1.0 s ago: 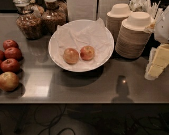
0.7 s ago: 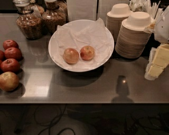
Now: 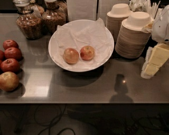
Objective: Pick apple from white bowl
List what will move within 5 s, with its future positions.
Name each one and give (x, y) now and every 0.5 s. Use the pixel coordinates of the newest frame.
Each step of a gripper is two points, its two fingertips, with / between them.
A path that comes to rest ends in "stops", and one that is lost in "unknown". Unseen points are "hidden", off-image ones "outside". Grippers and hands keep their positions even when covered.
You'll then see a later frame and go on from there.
robot gripper with yellow fingers: (145, 77)/(142, 30) (135, 74)/(131, 29) (124, 70)/(120, 28) (113, 66)/(109, 26) (104, 61)/(97, 21) (96, 60)/(87, 20) (91, 60)/(82, 22) (88, 62)/(81, 25) (84, 62)/(77, 31) (81, 63)/(74, 34) (79, 64)/(73, 37)

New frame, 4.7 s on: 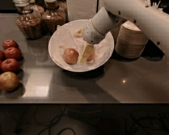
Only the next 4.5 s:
red-yellow apple: (71, 56) (71, 56) (71, 56) (71, 56) (71, 55) (71, 55) (72, 55) (72, 54) (75, 46) (81, 37)
robot gripper with yellow fingers: (80, 63)/(74, 35) (79, 65)/(72, 37) (77, 66)/(70, 40) (75, 67)/(69, 43) (73, 65)/(68, 46) (72, 64)/(68, 48) (72, 64)/(68, 48) (72, 63)/(69, 47) (76, 56)/(72, 39) (83, 48)/(78, 28)

